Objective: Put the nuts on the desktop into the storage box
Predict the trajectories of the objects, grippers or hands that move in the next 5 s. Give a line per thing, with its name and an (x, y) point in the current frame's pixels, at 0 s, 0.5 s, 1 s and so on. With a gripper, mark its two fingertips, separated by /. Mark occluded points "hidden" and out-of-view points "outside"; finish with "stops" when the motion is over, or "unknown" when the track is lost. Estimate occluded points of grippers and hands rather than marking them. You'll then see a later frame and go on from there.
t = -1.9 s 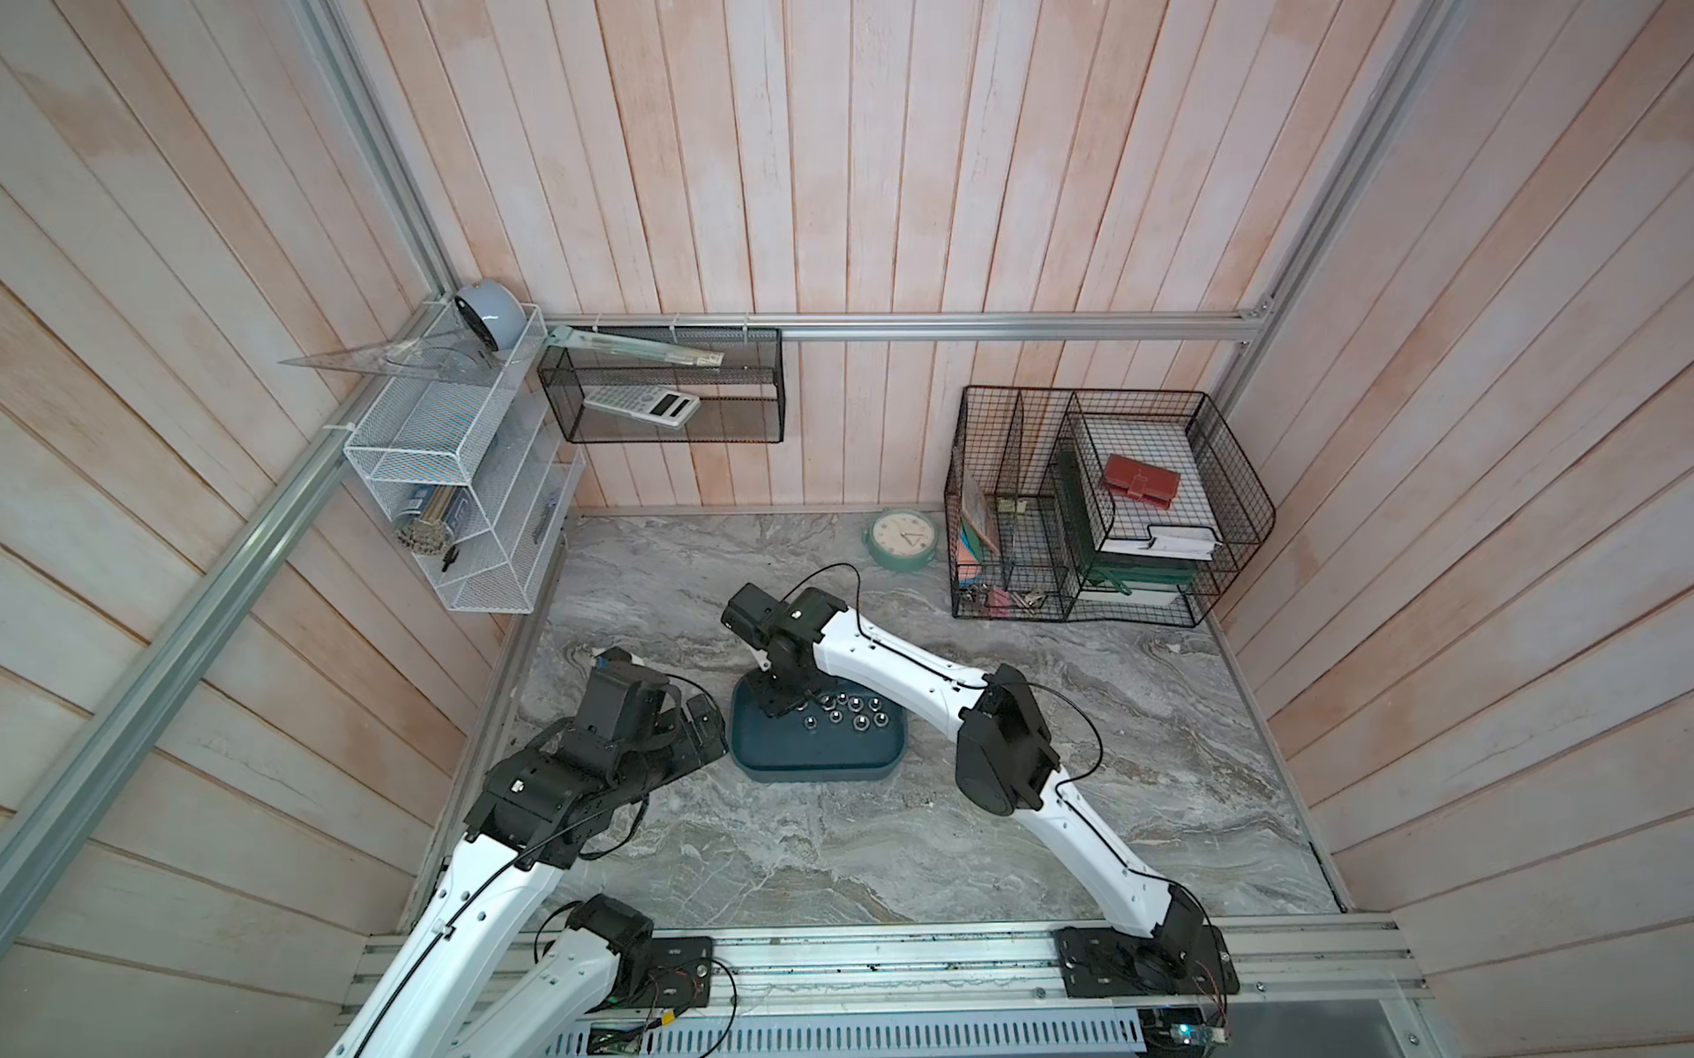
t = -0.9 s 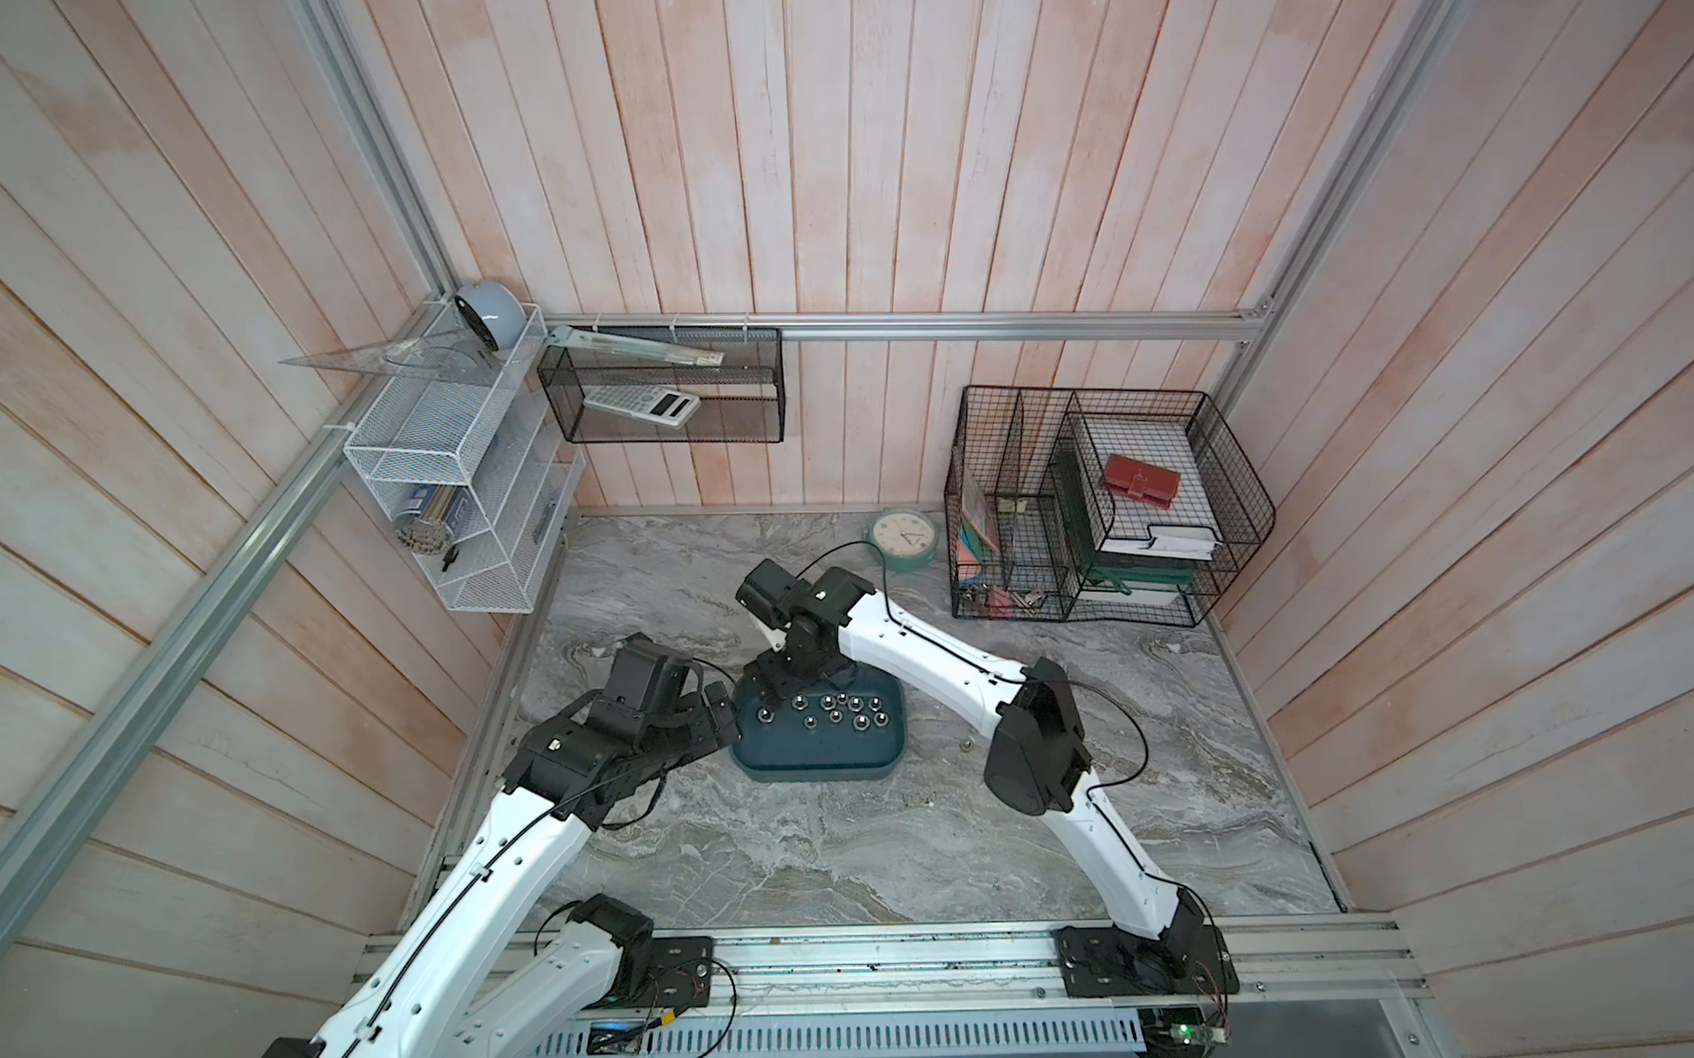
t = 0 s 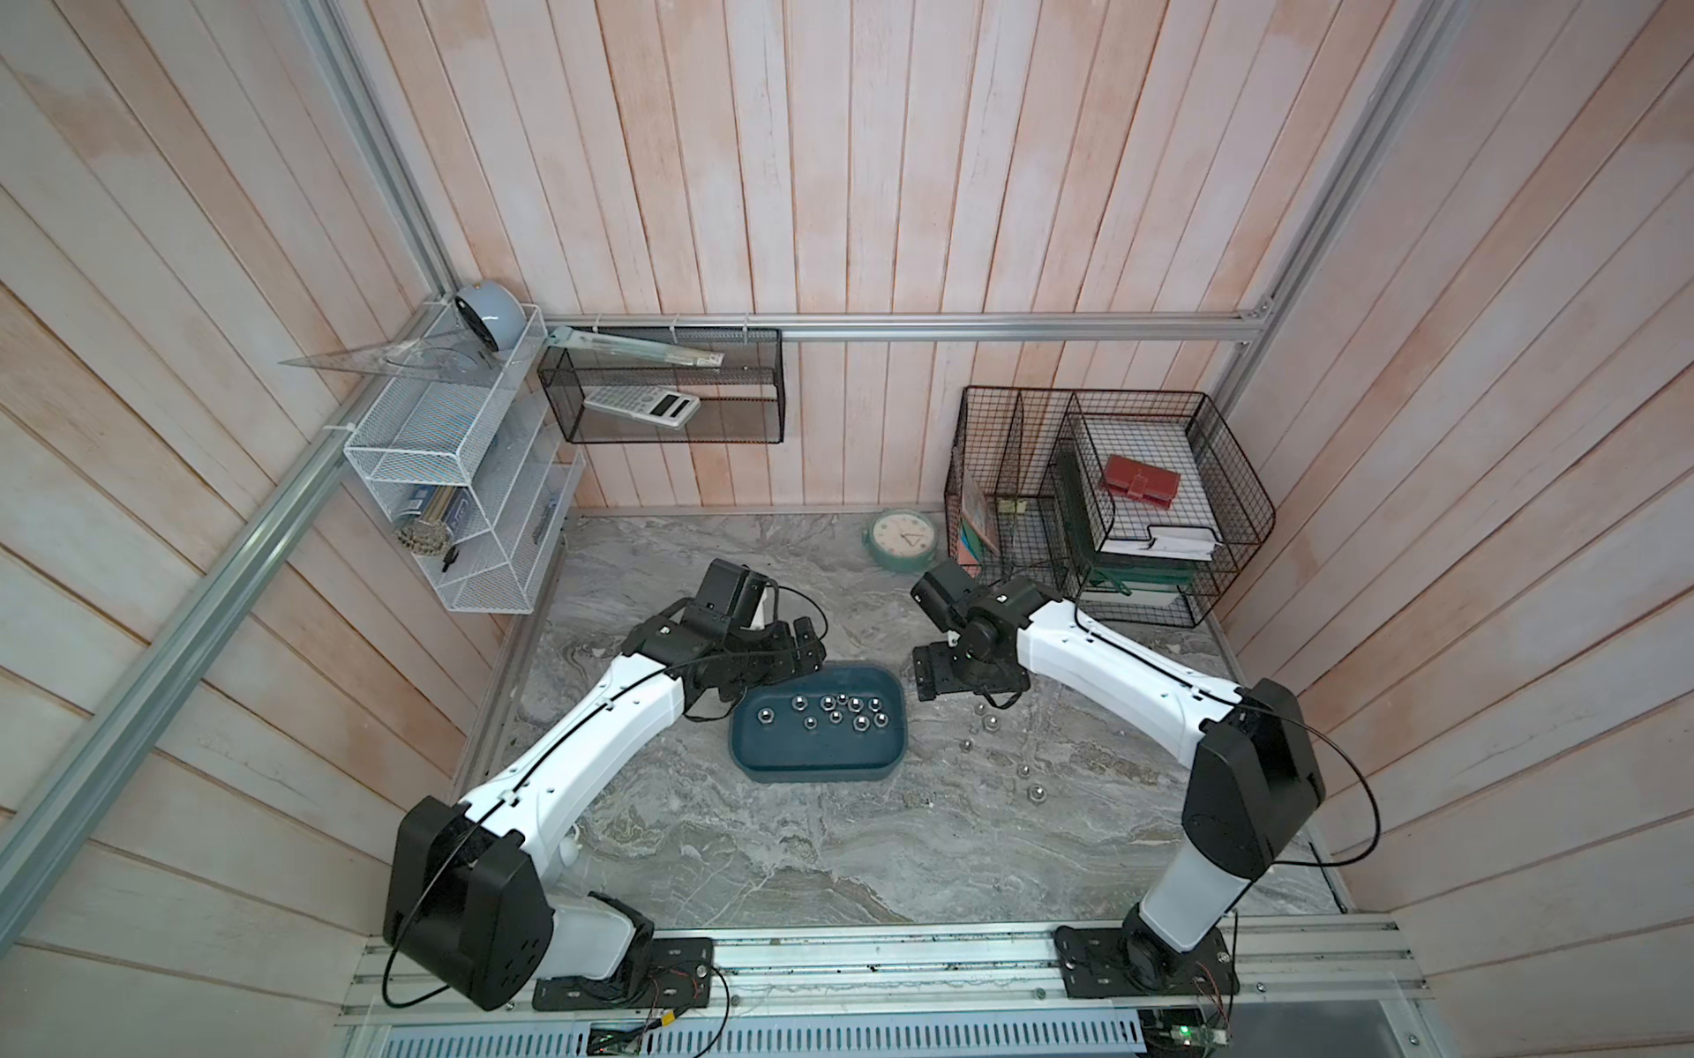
small silver nut: (987, 722) hidden hidden hidden hidden hidden hidden hidden hidden hidden (789, 717)
robot's left gripper: (766, 671)/(826, 652) (778, 669)/(837, 650) (777, 669)/(836, 650) (777, 669)/(836, 651) (772, 665)/(832, 646) (735, 673)/(796, 651) (682, 707)/(746, 678) (655, 730)/(722, 698) (655, 732)/(722, 700) (671, 722)/(736, 691) (717, 691)/(778, 665)
robot's right gripper: (933, 689)/(997, 685) (977, 717)/(1017, 719) (979, 721)/(1003, 722) (979, 722)/(994, 723) (967, 709)/(983, 709) (886, 657)/(902, 654) (808, 674)/(823, 668) (779, 712)/(792, 704) (774, 726)/(797, 712) (775, 722)/(818, 696) (831, 683)/(889, 663)

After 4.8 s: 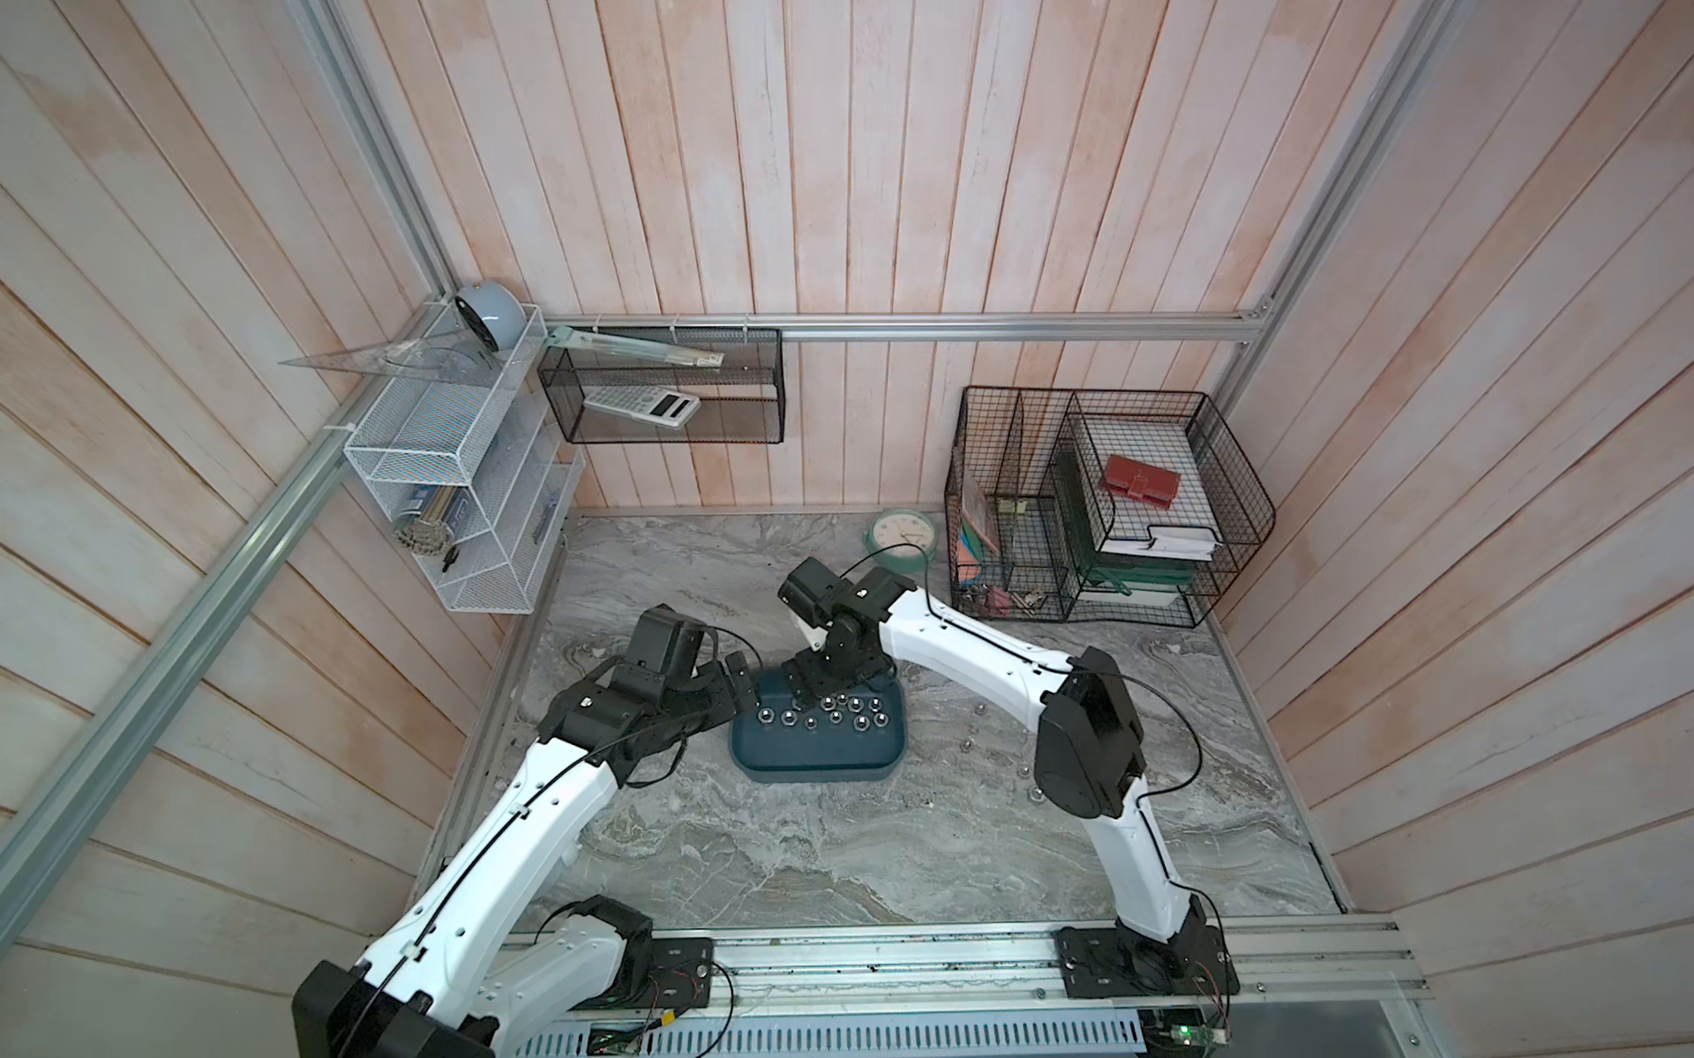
robot's left gripper: (695, 707)/(758, 679) (754, 672)/(814, 650) (795, 665)/(854, 649) (806, 666)/(865, 653) (807, 667)/(866, 654) (806, 667)/(865, 654) (805, 667)/(865, 654) (789, 662)/(849, 647) (731, 679)/(793, 657) (688, 707)/(753, 679) (679, 713)/(746, 684)
robot's right gripper: (802, 694)/(856, 670) (880, 681)/(942, 668) (958, 718)/(1025, 719) (1028, 768)/(1076, 780) (1027, 779)/(1057, 788) (1024, 786)/(1046, 792) (1024, 785)/(1042, 790) (976, 708)/(994, 710) (881, 695)/(898, 692) (834, 714)/(849, 708) (832, 731)/(847, 724)

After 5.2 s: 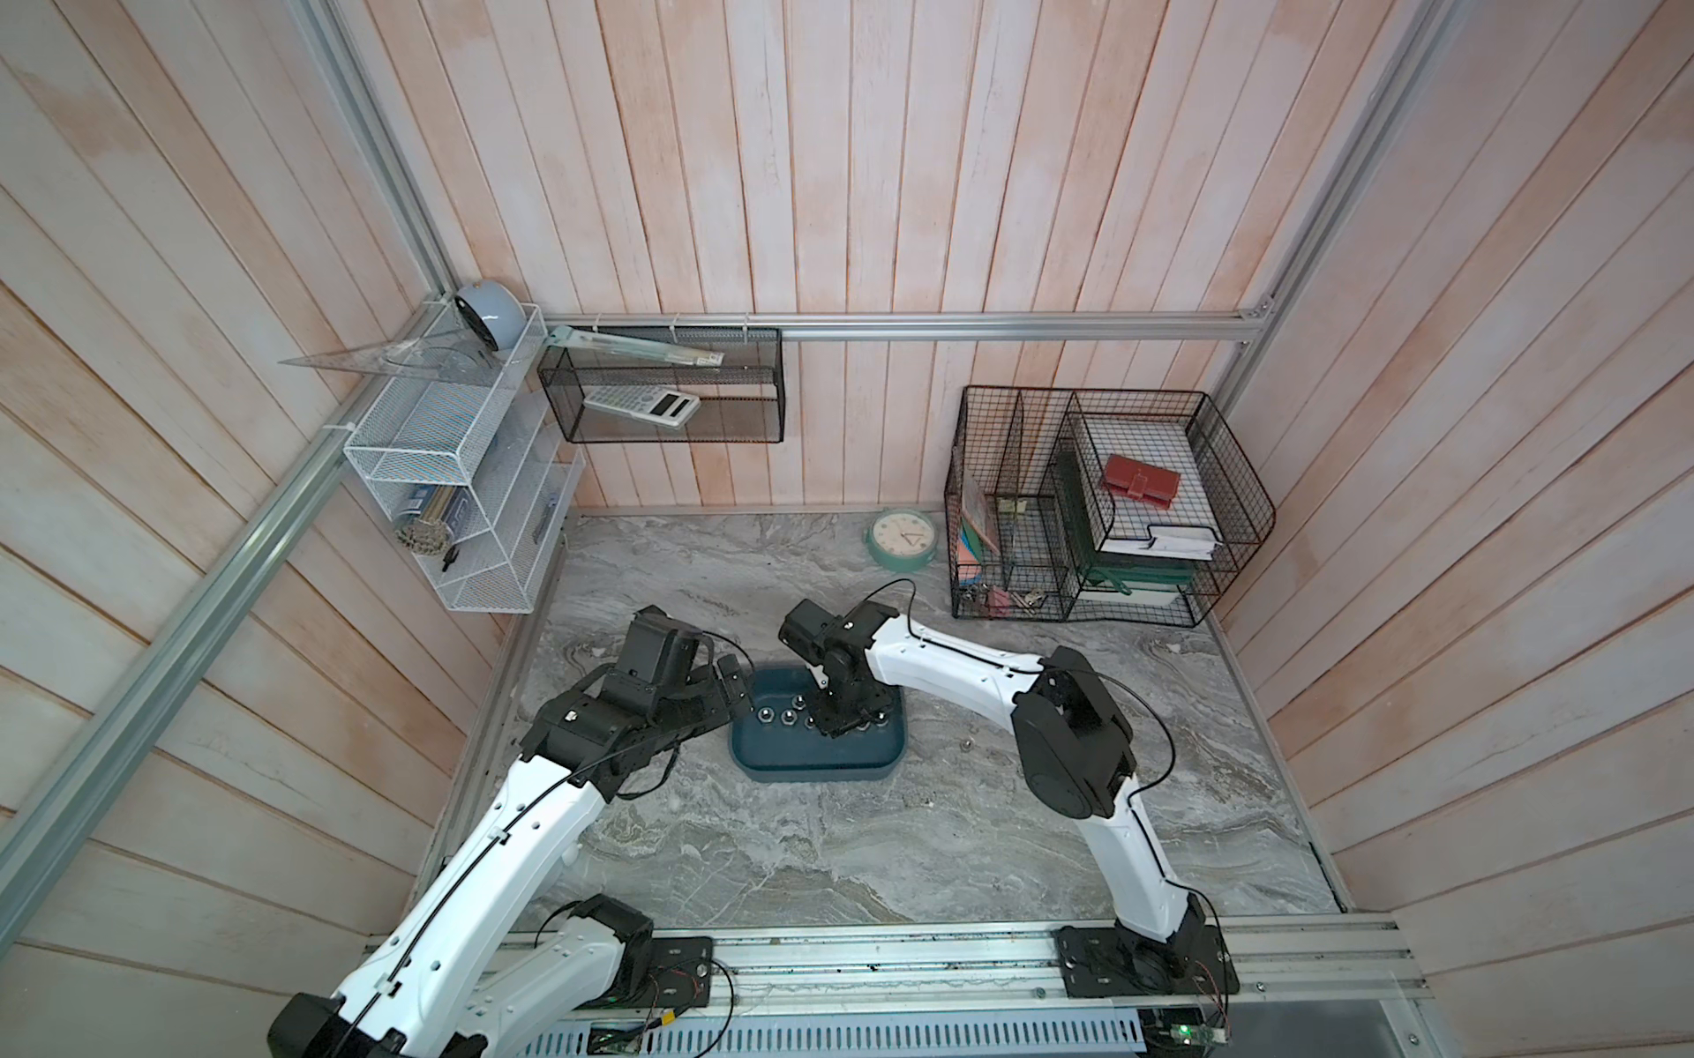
robot's left gripper: (679, 713)/(746, 684) (680, 713)/(746, 685) (683, 712)/(748, 683) (721, 694)/(783, 670) (779, 664)/(840, 648) (794, 661)/(855, 648) (796, 661)/(857, 648) (796, 660)/(857, 647) (786, 664)/(848, 651) (735, 679)/(798, 658) (692, 702)/(758, 676)
robot's right gripper: (829, 728)/(843, 722) (826, 729)/(845, 721) (823, 728)/(859, 712) (868, 691)/(928, 677) (943, 726)/(1009, 725) (1007, 756)/(1049, 765) (1011, 763)/(1038, 770) (1014, 768)/(1027, 772) (1002, 740)/(1014, 743) (915, 687)/(928, 685) (843, 705)/(854, 700)

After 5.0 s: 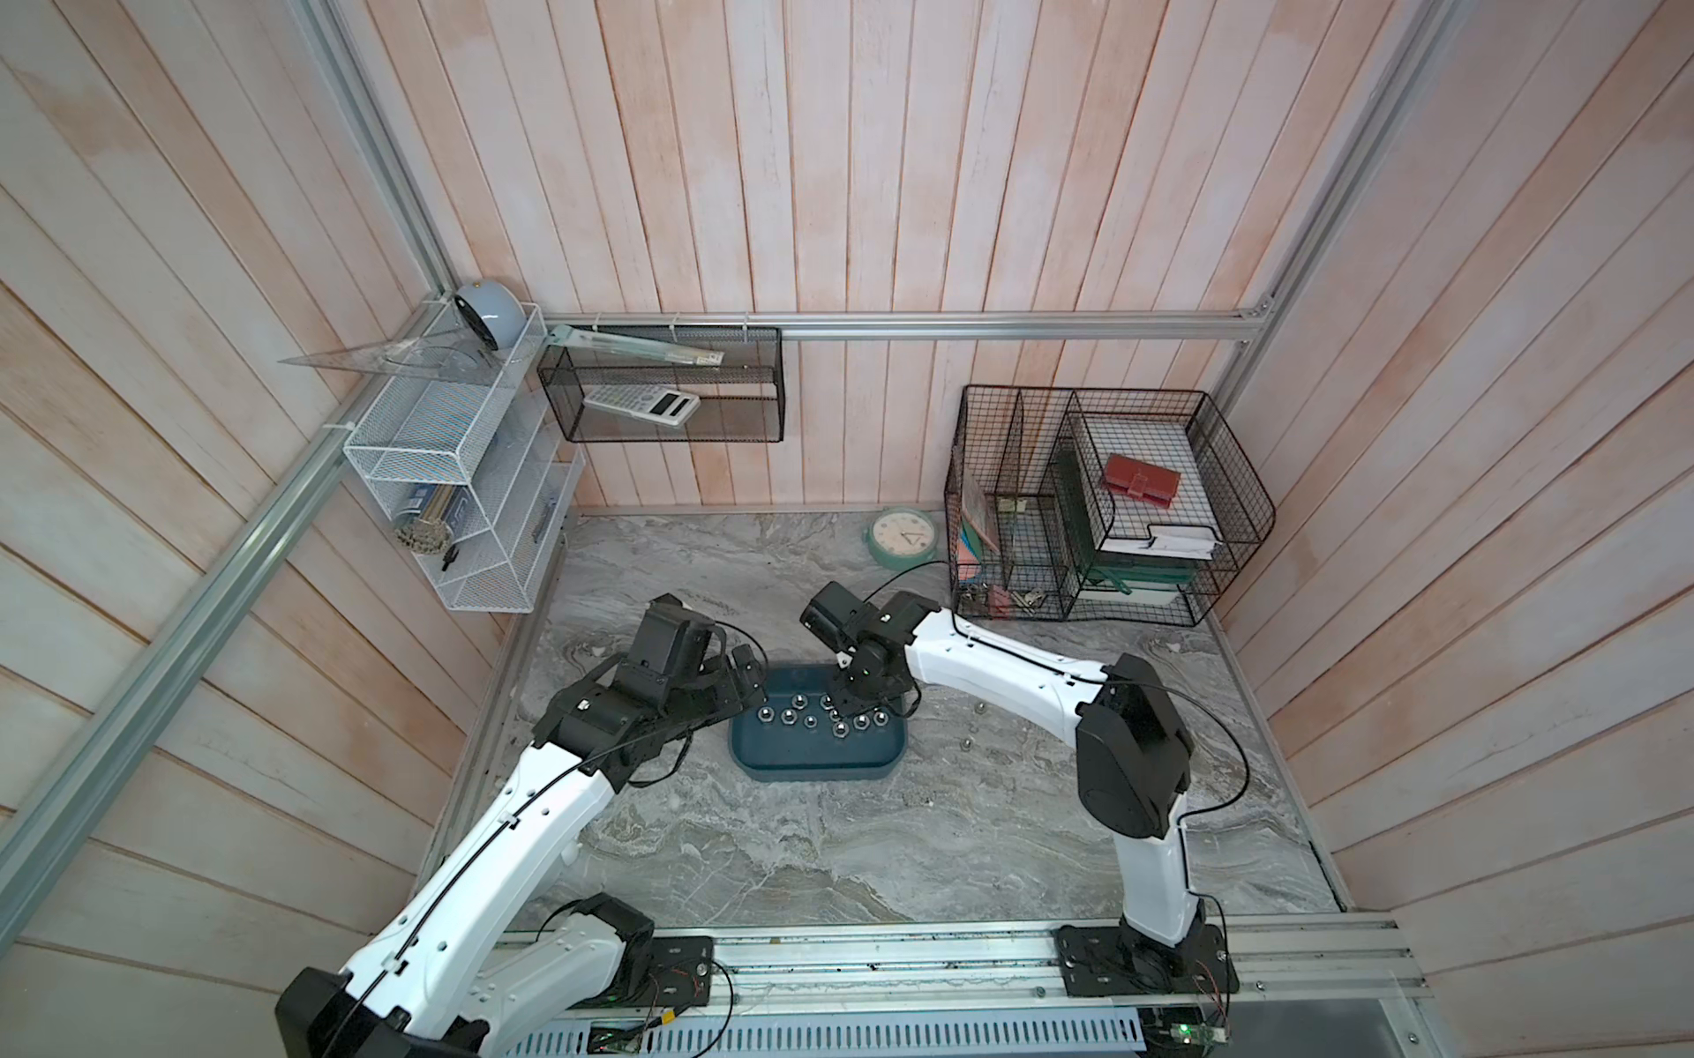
robot's left gripper: (692, 702)/(758, 676) (666, 724)/(734, 694) (664, 728)/(733, 698) (664, 728)/(733, 698) (679, 720)/(747, 692) (721, 693)/(784, 669) (767, 675)/(829, 660) stops
robot's right gripper: (842, 705)/(854, 700) (815, 729)/(825, 723) (814, 731)/(825, 725) (809, 736)/(829, 724) (812, 710)/(860, 686) (869, 700)/(929, 681) (942, 704)/(999, 700) (967, 705)/(997, 705) (969, 709)/(994, 709) stops

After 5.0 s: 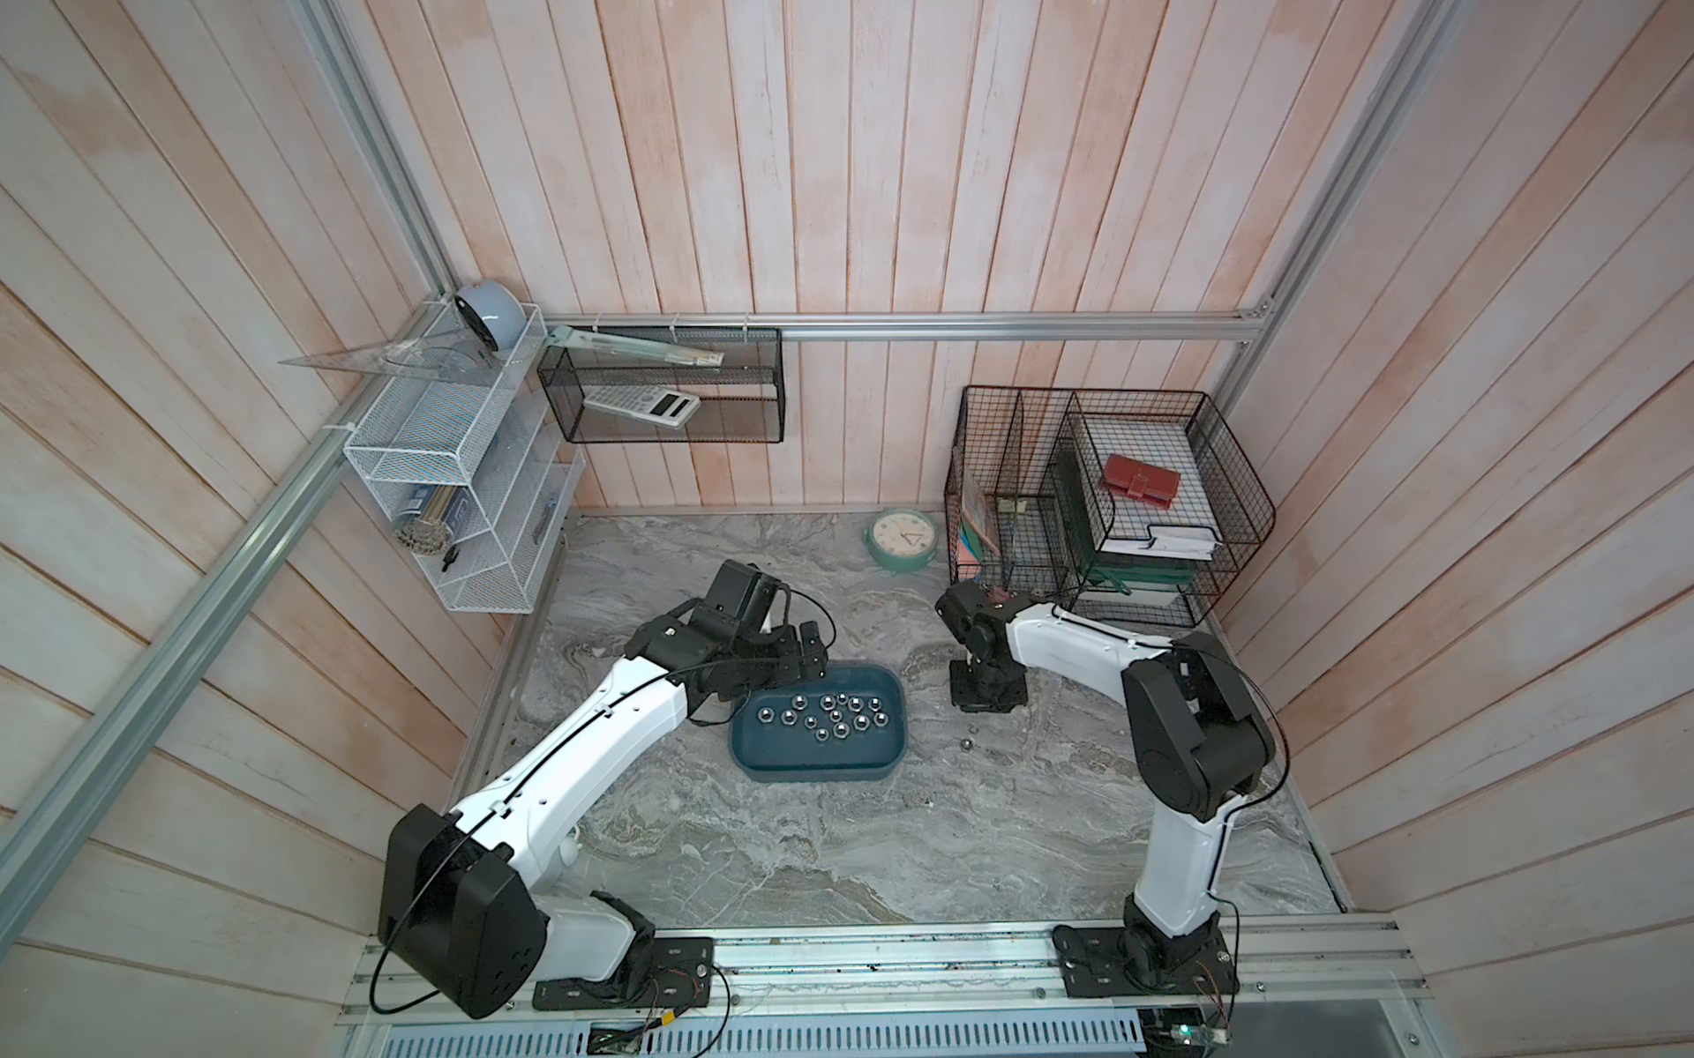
robot's left gripper: (760, 671)/(824, 656) (731, 680)/(795, 660) (694, 706)/(761, 681) (672, 723)/(740, 695) (669, 729)/(737, 700) (672, 727)/(740, 698) (707, 707)/(772, 683) (757, 674)/(819, 656) stops
robot's right gripper: (972, 705)/(983, 705) (910, 661)/(922, 659) (833, 680)/(844, 676) (808, 701)/(819, 696) (808, 712)/(821, 706) (803, 712)/(828, 699) (830, 685)/(883, 664) (900, 689)/(963, 676) (949, 719)/(1006, 719) (952, 731)/(980, 732) (949, 742)/(972, 743)

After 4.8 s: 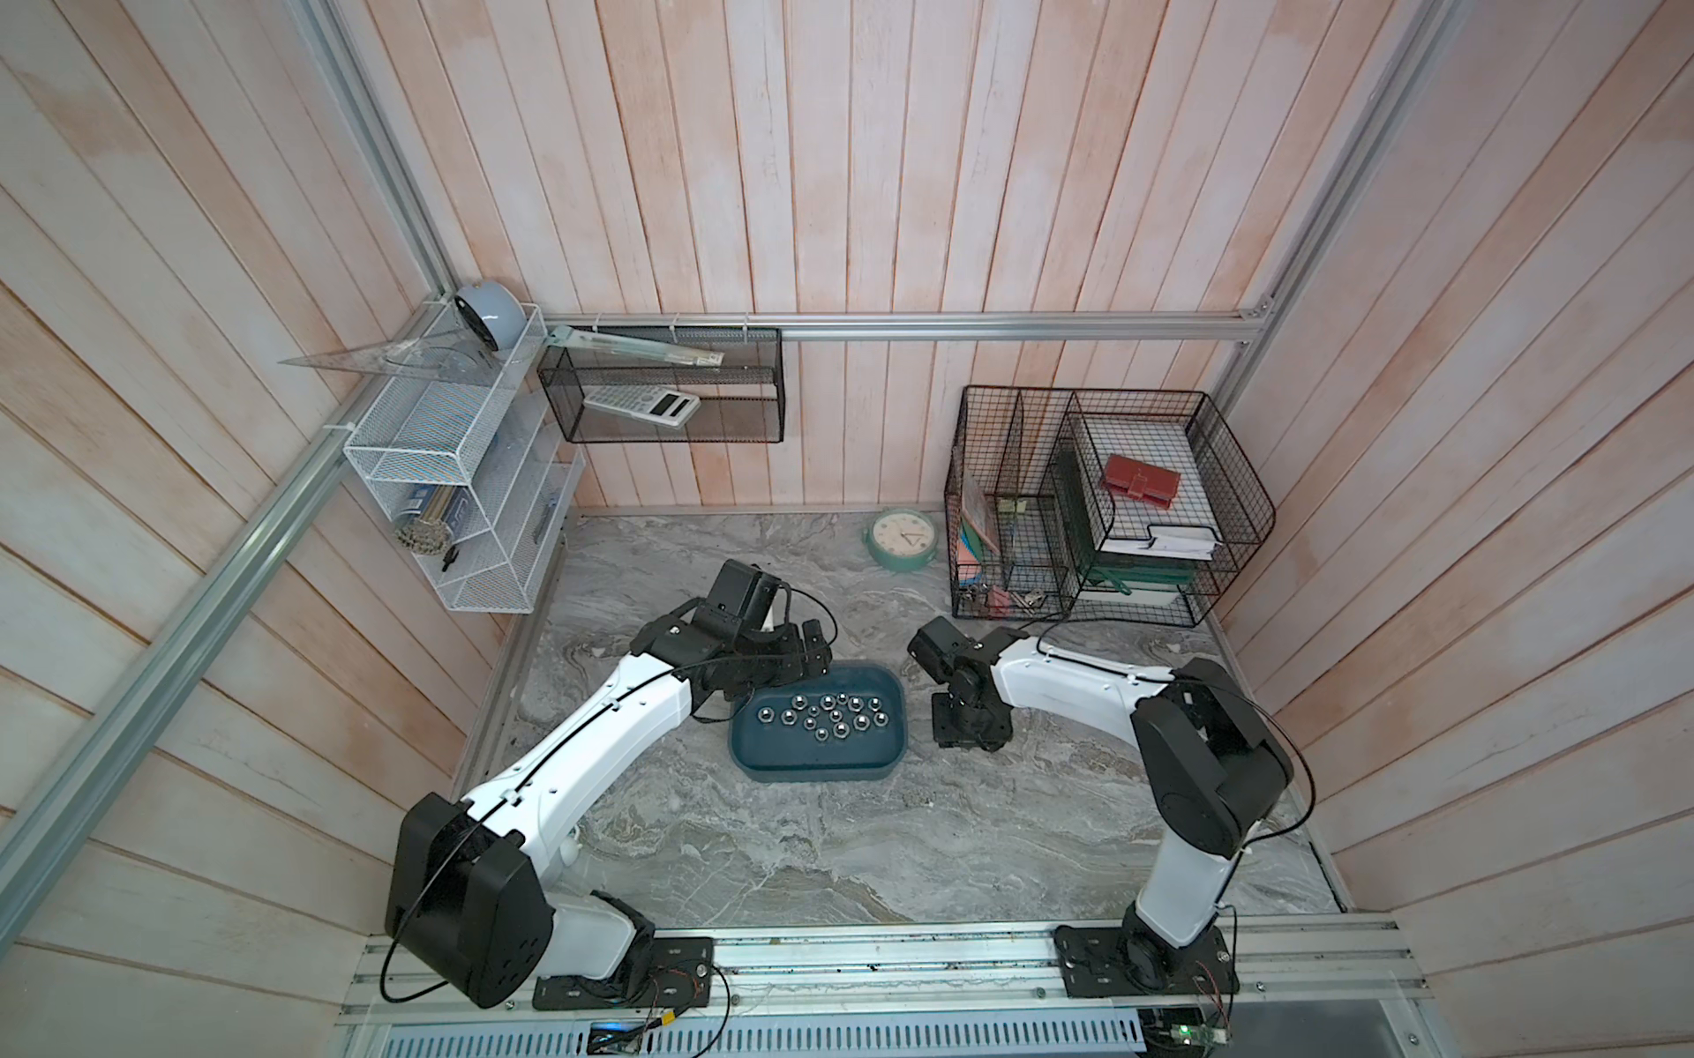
robot's left gripper: (767, 672)/(829, 655) (767, 671)/(829, 654) (765, 670)/(828, 653) (743, 671)/(807, 653) (693, 708)/(759, 682) (658, 742)/(726, 710) (652, 749)/(721, 717) (657, 747)/(726, 715) (690, 701)/(758, 675) (688, 652)/(753, 628) (607, 656)/(673, 629)
robot's right gripper: (950, 739)/(976, 740) (949, 743)/(963, 743) (951, 739)/(963, 739) (898, 670)/(910, 669) (835, 693)/(845, 689) (791, 723)/(801, 717) (789, 744)/(798, 737) (783, 736)/(808, 719) (840, 677)/(898, 655) (964, 659)/(1031, 661) (1054, 645)/(1124, 664)

